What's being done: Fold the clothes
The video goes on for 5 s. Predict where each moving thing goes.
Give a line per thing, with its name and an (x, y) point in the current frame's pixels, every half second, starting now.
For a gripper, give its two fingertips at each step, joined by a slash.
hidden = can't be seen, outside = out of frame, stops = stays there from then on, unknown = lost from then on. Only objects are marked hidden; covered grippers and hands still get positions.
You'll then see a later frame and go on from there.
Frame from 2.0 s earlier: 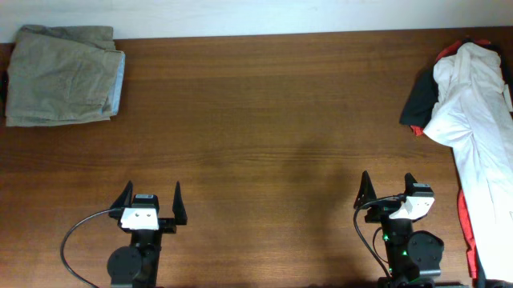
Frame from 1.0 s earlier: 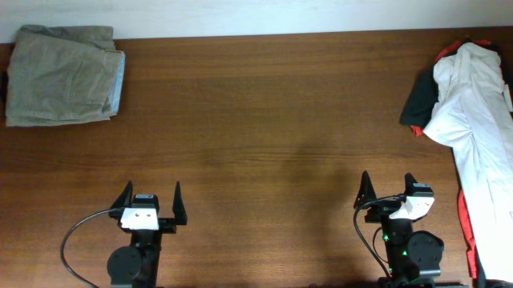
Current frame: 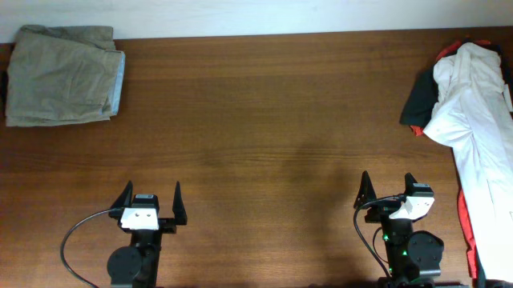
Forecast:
white T-shirt: (483, 141) (483, 141) (483, 141) (483, 141) (483, 141) (468, 140) (436, 138) (393, 145) (347, 154) (301, 162) (301, 162)
robot's left gripper: (132, 183)/(176, 183) (132, 183)/(176, 183) (132, 183)/(176, 183) (132, 183)/(176, 183) (132, 183)/(176, 183) (132, 183)/(176, 183) (132, 183)/(176, 183) (132, 183)/(176, 183) (138, 180)/(181, 183) (148, 160)/(195, 179) (153, 146)/(187, 139)
robot's right gripper: (366, 173)/(406, 174) (366, 173)/(406, 174) (352, 175)/(381, 166) (451, 69)/(493, 86) (434, 112)/(458, 123) (437, 116)/(440, 117) (413, 63)/(413, 63) (185, 152)/(197, 146) (331, 100)/(365, 114) (371, 134)/(415, 151) (361, 154)/(406, 167)

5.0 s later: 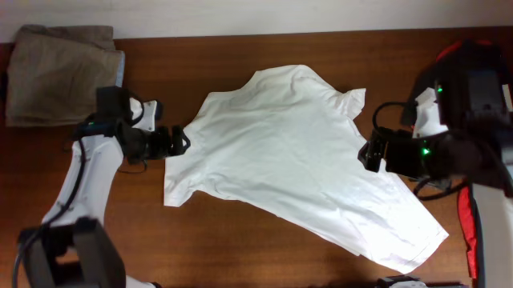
white T-shirt: (301, 162) (301, 162) (301, 162) (301, 162) (301, 162) (301, 162) (297, 161) (265, 157) (265, 157) (274, 122) (274, 112)
robot's left gripper: (153, 146)/(187, 139) (161, 177)/(173, 174) (168, 176)/(168, 176) (154, 175)/(176, 170) (168, 177)/(168, 177) (165, 196)/(172, 194) (156, 127)/(156, 127) (123, 114)/(123, 114) (123, 116)/(123, 116) (123, 115)/(123, 115) (155, 138)/(155, 138)
robot's right gripper: (361, 154)/(406, 167) (342, 183)/(380, 199) (341, 204)/(378, 223) (340, 200)/(377, 219) (340, 198)/(376, 217) (339, 196)/(376, 214) (332, 196)/(366, 213) (319, 207)/(356, 213) (335, 190)/(365, 199) (368, 78)/(369, 79) (324, 138)/(359, 149)

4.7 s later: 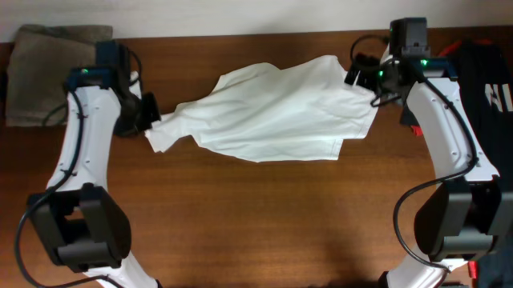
white T-shirt: (273, 112) (274, 111) (274, 110) (271, 109) (267, 110) (267, 109) (268, 108) (268, 111) (270, 158) (280, 142) (278, 74)
robot's left gripper: (149, 126)/(149, 126) (155, 138)/(155, 138) (155, 138)/(155, 138) (154, 136)/(156, 136) (154, 136)/(156, 135) (154, 136)/(156, 135) (154, 136)/(156, 135) (155, 135)/(155, 135) (107, 136)/(107, 136) (90, 66)/(90, 66) (83, 55)/(83, 55)
robot's right gripper: (349, 75)/(383, 90) (313, 156)/(345, 165) (328, 157)/(328, 157) (331, 125)/(354, 134) (349, 138)/(349, 138) (323, 105)/(339, 112) (342, 129)/(363, 136) (348, 135)/(348, 135) (422, 128)/(422, 128) (429, 47)/(429, 47) (452, 59)/(452, 59)

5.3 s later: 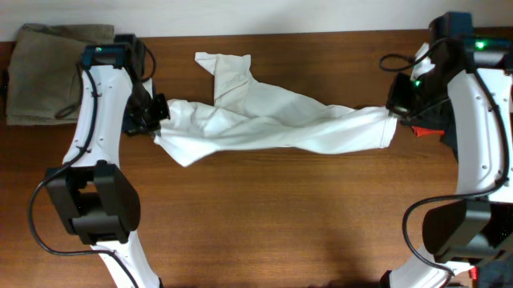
white T-shirt: (264, 121) (262, 132) (296, 143) (288, 157) (280, 171) (274, 181) (274, 180) (273, 179) (273, 179) (258, 168) (243, 162)
robot's left gripper: (157, 131)/(157, 131) (134, 135)/(134, 135) (144, 57)/(144, 57) (103, 37)/(103, 37) (170, 142)/(170, 142) (171, 255)/(171, 255) (180, 216)/(180, 216) (181, 168)/(186, 166) (189, 193)/(189, 193) (171, 193)/(171, 193) (136, 194)/(136, 194)
robot's right gripper: (390, 111)/(391, 112) (425, 128)/(425, 128) (414, 54)/(415, 54) (457, 52)/(457, 52) (417, 146)/(417, 146) (405, 238)/(406, 239) (401, 237)/(401, 237) (403, 219)/(409, 229) (373, 220)/(378, 224) (350, 218)/(354, 224) (381, 136)/(392, 143)

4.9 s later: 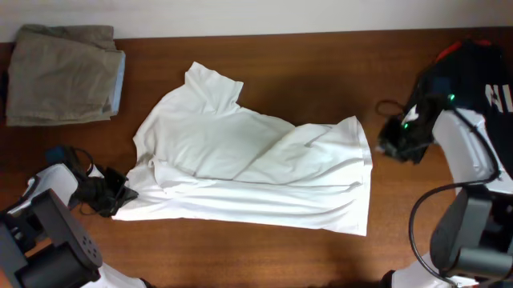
white T-shirt: (244, 162) (242, 162) (236, 160) (226, 157) (226, 152) (231, 149) (235, 150) (243, 153) (261, 158) stops
robot's left gripper: (136, 195)/(137, 194) (172, 117)/(186, 114) (158, 146)/(158, 146) (140, 149)/(140, 149) (142, 149)/(142, 149) (152, 127)/(153, 127) (175, 128)/(175, 128) (145, 133)/(145, 133) (158, 129)/(171, 124) (172, 189)/(195, 178) (192, 170)/(192, 170)
robot's right gripper: (377, 147)/(383, 152) (343, 147)/(366, 156) (351, 169)/(358, 171) (339, 143)/(353, 147) (344, 158)/(344, 158) (377, 148)/(398, 156) (347, 186)/(347, 186) (368, 196)/(368, 196) (385, 163)/(413, 184) stops

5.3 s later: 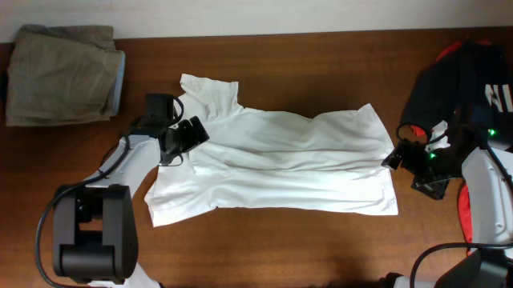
robot's left gripper: (176, 150)/(204, 132) (192, 185)/(220, 174) (207, 162)/(215, 159) (172, 159)/(202, 147) (173, 199)/(173, 199) (138, 208)/(138, 208) (159, 87)/(189, 75) (180, 87)/(201, 69) (192, 76)/(201, 70) (192, 76)/(200, 70) (208, 62)/(208, 62)
robot's right gripper: (383, 164)/(411, 184) (383, 164)/(411, 185) (383, 165)/(411, 186) (384, 167)/(407, 182) (377, 202)/(377, 202) (405, 201)/(406, 201) (360, 152)/(394, 169) (354, 157)/(388, 173) (366, 115)/(401, 128) (366, 109)/(385, 115) (377, 115)/(377, 115)

